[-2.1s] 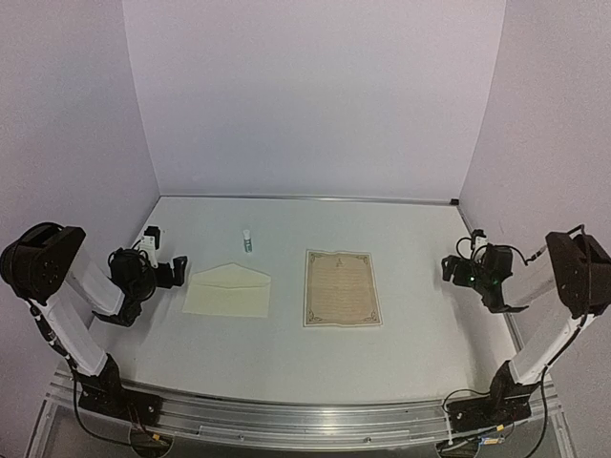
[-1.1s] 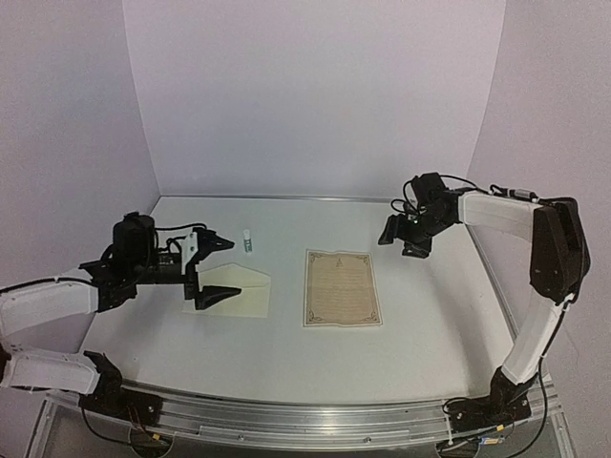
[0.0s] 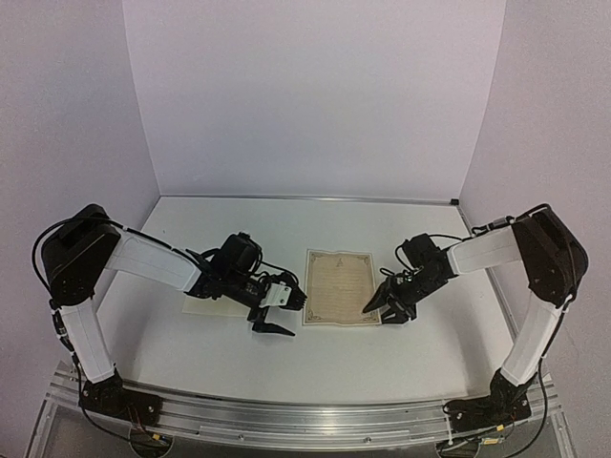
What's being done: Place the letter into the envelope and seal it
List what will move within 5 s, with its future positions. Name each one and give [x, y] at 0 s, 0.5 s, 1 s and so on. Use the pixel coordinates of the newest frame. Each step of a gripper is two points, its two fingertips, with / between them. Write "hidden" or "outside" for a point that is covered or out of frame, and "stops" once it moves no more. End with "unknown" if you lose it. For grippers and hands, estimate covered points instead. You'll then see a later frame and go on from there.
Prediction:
letter sheet with ornate border: [341, 288] [339, 289] [333, 287] [334, 281] [337, 287] [338, 300] [336, 307] [334, 305] [332, 301] [328, 295] [327, 294]
robot's left gripper: [305, 298]/[294, 333] [309, 296]/[298, 334] [311, 295]/[296, 335] [309, 293]/[305, 310] [307, 305]/[307, 305] [313, 296]/[313, 296] [317, 293]/[317, 293] [310, 297]/[310, 297] [311, 297]/[311, 297] [309, 285]/[317, 295] [300, 262]/[312, 285]
robot's right gripper: [366, 311]/[377, 322] [371, 317]/[371, 317] [363, 289]/[363, 289] [363, 284]/[363, 285] [362, 284]/[371, 298] [362, 265]/[376, 273] [373, 268]/[393, 279] [368, 301]/[392, 315] [347, 311]/[363, 289] [344, 276]/[367, 266] [350, 292]/[371, 297]

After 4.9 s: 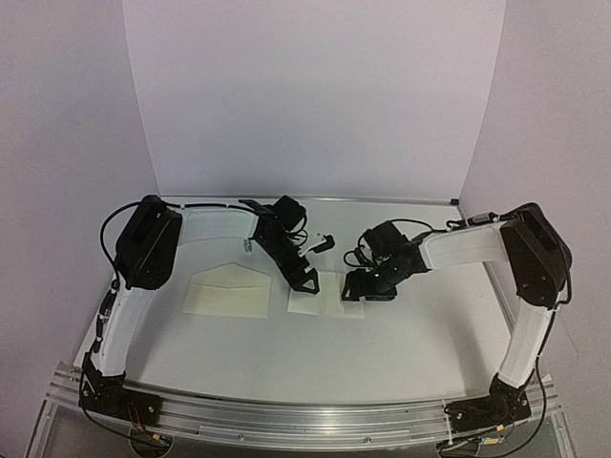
letter sheet with ornate border: [327, 294] [327, 296] [324, 296] [323, 294] [319, 291] [313, 289] [311, 272] [301, 220] [306, 179] [302, 166] [310, 178]
robot's left gripper: [303, 273]/[316, 292] [318, 258]/[320, 290] [331, 288]/[326, 321] [334, 282]/[329, 314] [330, 278]/[322, 310] [322, 291]/[316, 305] [331, 278]/[331, 278] [319, 196]/[319, 197] [320, 152]/[320, 152] [319, 143]/[319, 143] [309, 133]/[309, 134]
robot's right gripper: [344, 296]/[367, 297] [347, 287]/[367, 295] [343, 284]/[360, 294] [329, 237]/[347, 243] [325, 267]/[338, 271] [325, 279]/[337, 284] [340, 266]/[354, 273] [377, 189]/[395, 198] [323, 202]/[338, 207] [310, 198]/[311, 200] [310, 195]/[310, 195]

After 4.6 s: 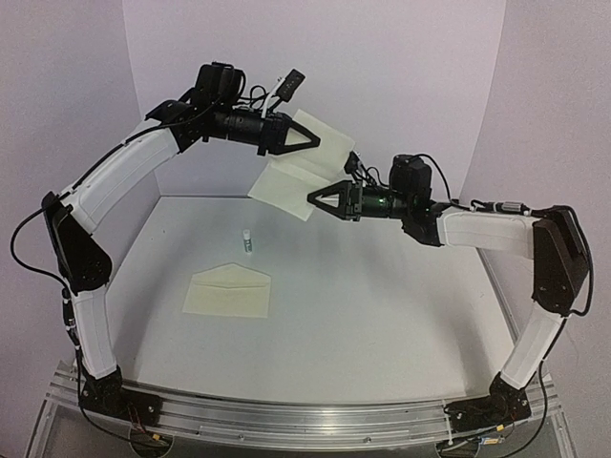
letter sheet with ornate border: [302, 165] [311, 180] [320, 194] [316, 205] [314, 199] [312, 200] [310, 212] [310, 212] [312, 207] [320, 176] [317, 166]
robot's left gripper: [317, 141]/[317, 141] [308, 134]/[309, 137] [291, 134]/[281, 166] [319, 159]/[316, 200] [314, 182]/[314, 201] [312, 199]/[312, 199] [309, 212]/[309, 212] [309, 213]/[309, 213] [303, 192]/[302, 213] [283, 158]/[281, 174] [295, 167]/[292, 173]
robot's right gripper: [310, 199]/[311, 200] [310, 194]/[311, 195] [354, 197]/[354, 197] [347, 202]/[347, 202] [338, 197]/[338, 196] [337, 200]/[337, 199] [363, 227]/[377, 201] [326, 217]/[340, 192] [322, 204]/[322, 203] [335, 175]/[335, 175] [335, 165]/[335, 165]

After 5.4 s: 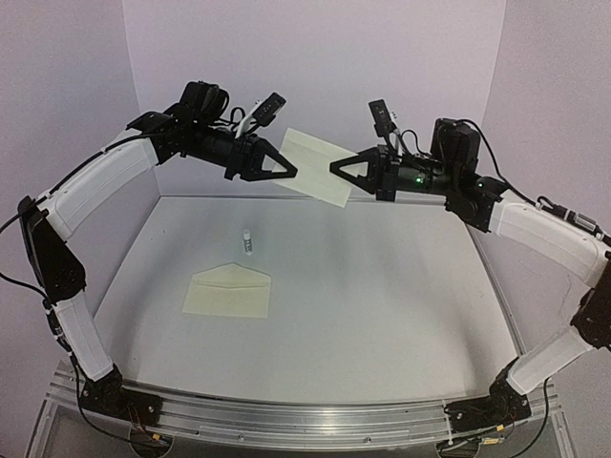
letter sheet with ornate border: [314, 168] [316, 198] [319, 207] [320, 216] [306, 246] [272, 247] [252, 251] [273, 258] [266, 262] [252, 272] [255, 289]
cream envelope: [228, 292] [228, 292] [228, 292] [228, 292] [228, 292] [228, 292] [230, 293] [242, 307] [246, 313] [245, 316] [245, 322]
robot's left gripper: [296, 172]/[296, 172] [296, 200]/[296, 200] [298, 208]/[298, 208] [266, 187]/[271, 207] [210, 251]/[220, 261] [212, 271]/[213, 294] [209, 287]/[204, 313] [228, 305]/[212, 329] [234, 306]/[214, 329] [209, 311]/[192, 340] [214, 303]/[203, 330]
robot's right gripper: [331, 167]/[331, 167] [327, 185]/[336, 164] [317, 206]/[318, 203] [325, 218]/[325, 218] [299, 248]/[299, 247] [273, 239]/[273, 239] [252, 248]/[252, 247] [278, 256]/[279, 256] [263, 253]/[264, 253] [250, 272]/[251, 272] [257, 290]/[258, 290]

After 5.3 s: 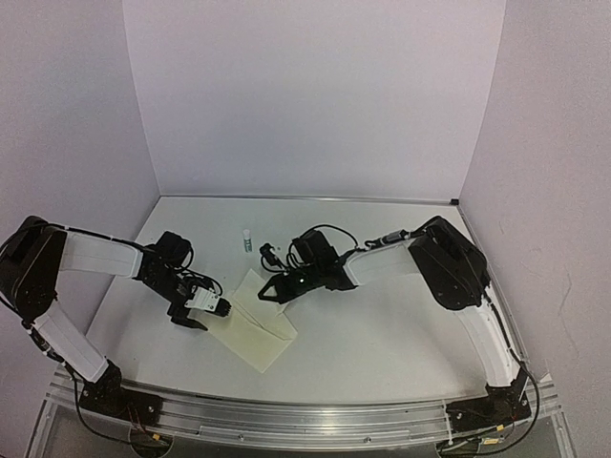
letter sheet with ornate border: [260, 300] [260, 278] [266, 291] [265, 296] [266, 293] [262, 285] [262, 293] [263, 307] [257, 322] stops
robot's left gripper: [216, 301]/[206, 328] [219, 301]/[208, 327] [219, 301]/[208, 327] [219, 301]/[208, 328] [229, 314]/[215, 343] [232, 312]/[219, 340] [233, 312]/[220, 340] [233, 313]/[221, 341] [235, 313]/[222, 340] [237, 313]/[225, 341] [239, 311]/[228, 339]
robot's right gripper: [261, 296]/[261, 296] [262, 274]/[262, 274] [269, 289]/[270, 289] [266, 293]/[266, 293] [270, 290]/[270, 290] [260, 277]/[260, 277] [263, 291]/[263, 291] [266, 306]/[266, 306] [257, 318]/[257, 318] [249, 320]/[254, 321] [249, 320]/[252, 321]

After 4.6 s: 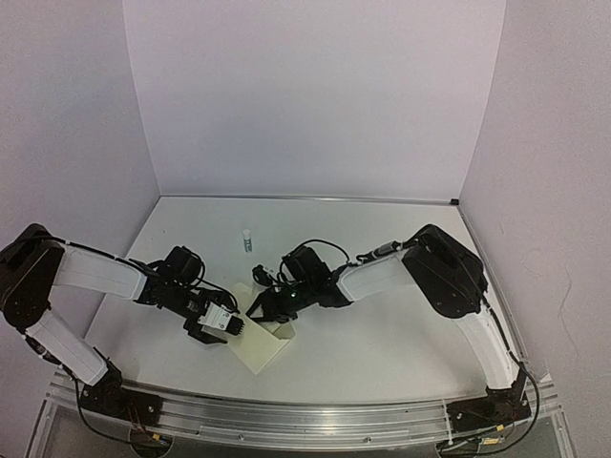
letter sheet with ornate border: [256, 324] [255, 327] [255, 329] [256, 332] [253, 332] [252, 327] [252, 321] [252, 316] [251, 316] [246, 318] [242, 319]
cream envelope: [248, 327] [249, 331] [251, 335] [252, 339] [249, 339] [248, 332] [248, 325] [247, 320] [246, 320] [242, 320] [238, 320]
robot's left gripper: [238, 313]/[225, 341] [239, 310]/[229, 339] [238, 284]/[232, 315] [229, 293]/[230, 303] [238, 294]/[238, 296] [241, 303]/[241, 303] [239, 286]/[239, 286] stops
robot's right gripper: [247, 319]/[254, 320] [248, 320]/[251, 321] [253, 331]/[253, 331] [256, 335]/[256, 335] [249, 331]/[249, 331] [250, 332]/[250, 332] [243, 327]/[252, 319] [253, 306]/[265, 298] [256, 308]/[256, 308] [243, 314]/[243, 314] [246, 325]/[248, 324]

